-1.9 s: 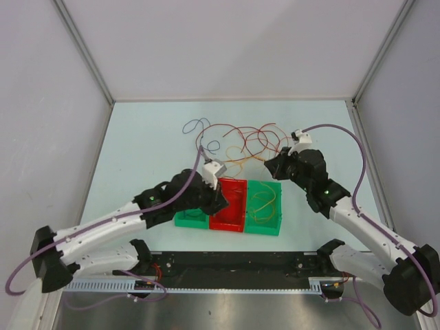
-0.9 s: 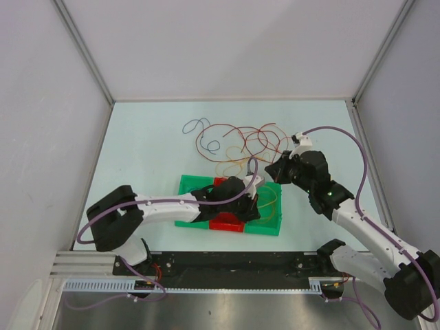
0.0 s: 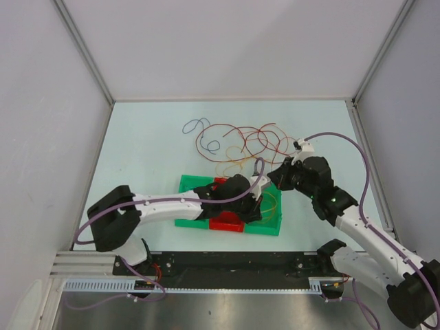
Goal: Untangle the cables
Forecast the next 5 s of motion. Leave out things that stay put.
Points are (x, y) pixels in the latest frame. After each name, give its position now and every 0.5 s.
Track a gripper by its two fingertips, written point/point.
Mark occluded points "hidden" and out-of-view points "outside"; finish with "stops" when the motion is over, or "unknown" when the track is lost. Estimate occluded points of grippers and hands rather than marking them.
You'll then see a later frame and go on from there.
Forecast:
robot's left gripper: (261, 218)/(261, 218) (263, 218)/(263, 218) (262, 218)/(262, 218) (258, 220)/(258, 220) (262, 213)/(262, 213) (251, 209)/(251, 209) (201, 185)/(204, 186) (167, 187)/(190, 195) (166, 188)/(190, 195) (165, 186)/(189, 192) (165, 184)/(188, 190)
robot's right gripper: (268, 174)/(268, 174) (265, 188)/(265, 188) (262, 203)/(262, 203) (263, 209)/(263, 209) (264, 200)/(270, 199) (266, 186)/(274, 186) (243, 166)/(266, 165) (234, 153)/(253, 151) (240, 156)/(253, 154) (241, 155)/(248, 153) (244, 154)/(244, 154)

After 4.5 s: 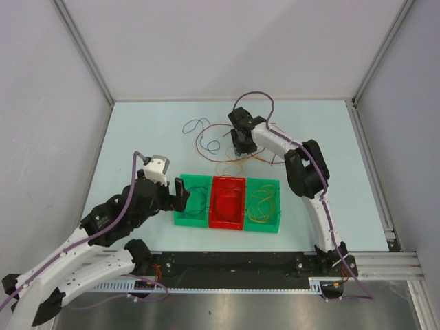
yellow cable: (239, 162) (238, 162) (238, 162) (231, 140) (235, 120) (241, 103) (254, 122) (267, 141) (273, 151) (286, 162) (281, 173)
robot's right gripper: (241, 154)/(248, 153) (244, 154)/(245, 153) (245, 153)/(245, 153) (244, 121)/(244, 121) (248, 96)/(248, 96) (262, 76)/(262, 76) (278, 88)/(278, 88) (290, 122)/(290, 122) (296, 130)/(296, 130) (309, 136)/(309, 136) (290, 150)/(290, 150)

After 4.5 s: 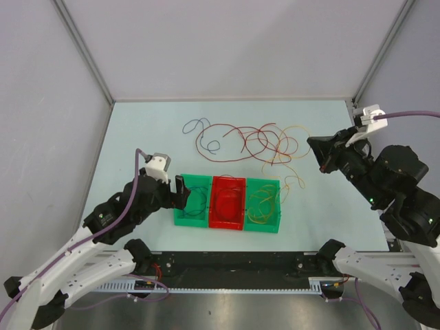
yellow cable: (287, 164) (281, 174) (274, 184) (269, 194) (267, 203) (265, 208) (265, 206) stops
robot's right gripper: (308, 137)/(308, 137) (287, 152)/(287, 152) (271, 169)/(271, 169) (276, 177)/(276, 177) (265, 192)/(265, 192) (255, 202)/(255, 202) (260, 187)/(268, 186) (285, 189)/(296, 191) (287, 202)/(289, 202) (286, 201)/(286, 201) (286, 200)/(291, 201)

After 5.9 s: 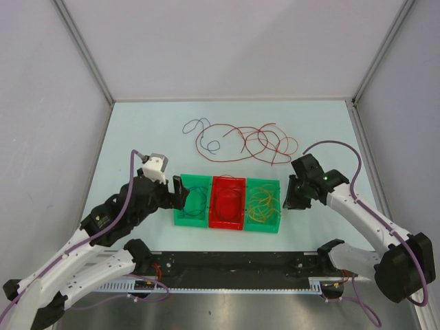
yellow cable: (265, 205) (264, 205) (264, 206) (264, 206) (264, 206) (258, 205) (254, 205) stops
yellow cable: (261, 206) (261, 206) (261, 206) (261, 206) (261, 206) (256, 206) stops
robot's right gripper: (284, 206)/(287, 207) (284, 210)/(287, 210) (282, 212)/(285, 212) (280, 212)/(283, 213) (280, 212)/(280, 212) (268, 212)/(268, 212) (264, 206)/(264, 206) (253, 214)/(253, 214) (255, 209)/(255, 209) (259, 204)/(266, 203) (256, 204)/(256, 204)

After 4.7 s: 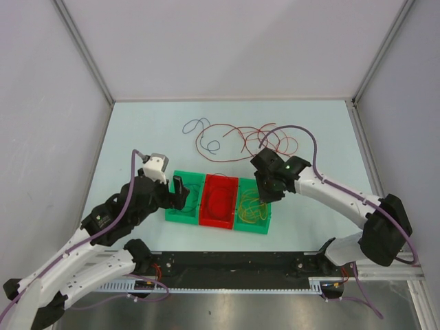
robot's left gripper: (166, 184)/(188, 190) (169, 188)/(191, 192) (170, 189)/(193, 193) (168, 188)/(191, 192) (168, 187)/(191, 191) (168, 185)/(192, 190) (162, 185)/(186, 189) (162, 187)/(187, 190) (159, 186)/(183, 187) (157, 185)/(181, 185) (156, 183)/(180, 183)
robot's right gripper: (261, 201)/(265, 201) (256, 213)/(257, 213) (267, 210)/(268, 210) (267, 208)/(270, 208) (242, 174)/(250, 172) (250, 152)/(259, 152) (266, 135)/(274, 136) (268, 136)/(277, 138) (263, 136)/(270, 137) (264, 137)/(268, 137) (266, 137)/(266, 137)

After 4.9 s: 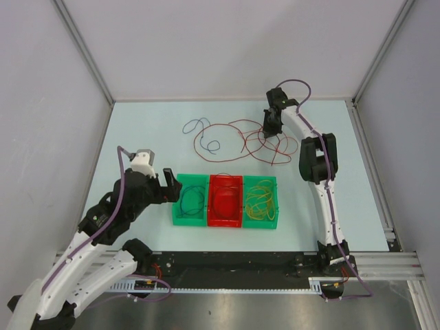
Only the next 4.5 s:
long red cable: (231, 140) (229, 132) (235, 103) (261, 98) (263, 110) (263, 111) (262, 107) (238, 132) (213, 173) (210, 173)
thin blue cable: (203, 134) (204, 134) (207, 136) (221, 146) (225, 150) (225, 150) (225, 150) (231, 166) (232, 170) (232, 170)
robot's left gripper: (156, 183)/(180, 184) (156, 183)/(180, 183) (159, 182)/(182, 183) (196, 165)/(215, 165) (234, 155)/(251, 163) (259, 151)/(274, 160) (263, 152)/(263, 152) (246, 107)/(246, 107) (239, 58)/(239, 58) (203, 125)/(204, 126)
robot's right gripper: (266, 137)/(266, 137) (262, 123)/(262, 123) (256, 75)/(256, 75) (293, 62)/(293, 62) (292, 71)/(292, 71) (292, 71)/(292, 71) (297, 71)/(297, 71) (281, 104)/(281, 104) (243, 139)/(243, 139) (232, 131)/(232, 131)

